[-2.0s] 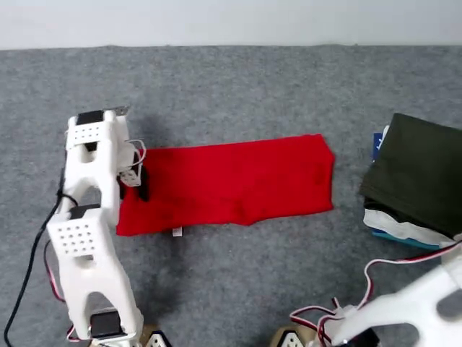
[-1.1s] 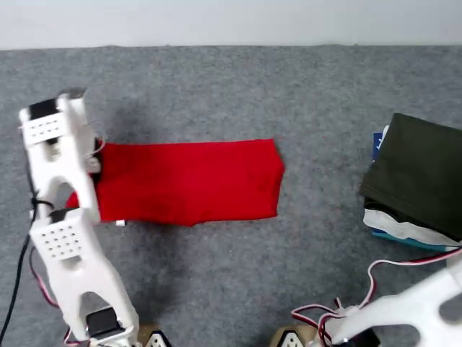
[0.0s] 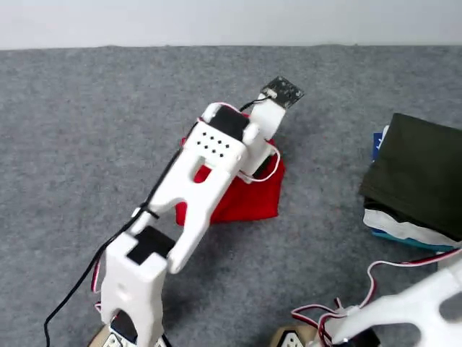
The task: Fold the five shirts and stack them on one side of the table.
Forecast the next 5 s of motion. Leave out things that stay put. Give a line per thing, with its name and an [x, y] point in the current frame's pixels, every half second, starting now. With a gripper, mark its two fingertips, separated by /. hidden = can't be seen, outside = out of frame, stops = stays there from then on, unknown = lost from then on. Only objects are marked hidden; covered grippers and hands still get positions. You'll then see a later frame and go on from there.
red shirt: [231, 176] [236, 178] [239, 184] [241, 185] [242, 186] [244, 187] [230, 183] stops
left gripper: [253, 173]/[258, 176] [272, 165]/[277, 167] [226, 158]/[232, 160] [223, 160]/[228, 161] [219, 162]/[225, 163] [216, 164]/[222, 165] [186, 163]/[192, 164] [189, 164]/[196, 165] [185, 193]/[193, 194] [178, 206]/[185, 208] [178, 180]/[184, 181]

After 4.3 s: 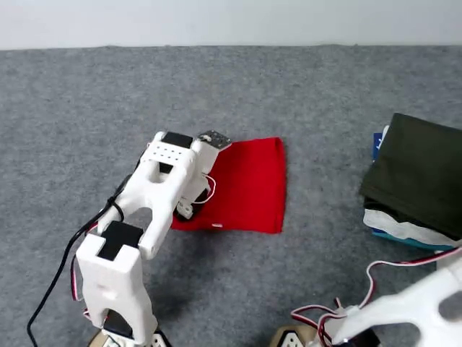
red shirt: [229, 185] [229, 185] [228, 186] [228, 186] [228, 186] [228, 186] [229, 186] [230, 185] [232, 185] [263, 170] [268, 164]
left gripper: [178, 217]/[185, 218] [178, 190]/[185, 192] [178, 164]/[184, 165] [160, 146]/[167, 147] [116, 140]/[123, 141] [82, 171]/[89, 172] [57, 204]/[64, 204] [61, 207]/[68, 207] [65, 210]/[72, 210] stops
right gripper: outside outside outside outside [387, 228]/[396, 226] [331, 219]/[339, 216] [273, 208]/[282, 205] [266, 199]/[274, 197] [258, 190]/[267, 189] [294, 169]/[299, 164] [295, 153]/[302, 150]

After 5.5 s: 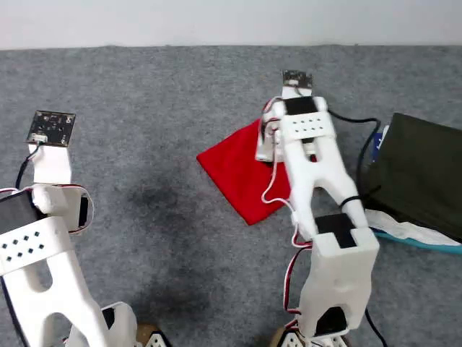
red shirt: [267, 163] [268, 159] [272, 155] [301, 148] [366, 145] [401, 150] [409, 143] [416, 136] [421, 142] [427, 152] [426, 158]
right gripper: [266, 157]/[292, 158] [265, 157]/[282, 159] [269, 155]/[279, 158] [302, 147]/[310, 147] [361, 144]/[368, 142] [410, 150]/[417, 148] [416, 145]/[423, 144] [422, 141]/[430, 139] [426, 143]/[433, 141] [428, 147]/[436, 146] [411, 162]/[424, 158]

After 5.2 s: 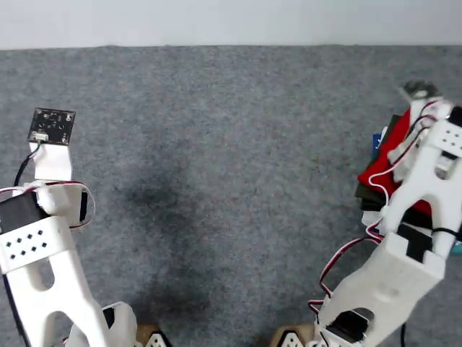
left gripper: [65, 205]/[72, 205] [64, 203]/[71, 203] [86, 193]/[92, 192] [106, 183]/[112, 180] [121, 176]/[127, 171] [128, 197]/[131, 186] [131, 203]/[134, 192] [133, 220]/[137, 211] [134, 236]/[139, 230] [134, 242]/[140, 236] [134, 242]/[140, 236]
right gripper: [399, 171]/[415, 166] [450, 148]/[459, 147] [431, 138]/[440, 137] [402, 137]/[411, 136] [342, 171]/[352, 171] [329, 204]/[337, 202] [314, 227]/[321, 222] [304, 251]/[311, 247] [315, 257]/[322, 255] [320, 258]/[327, 257] [320, 258]/[328, 257]

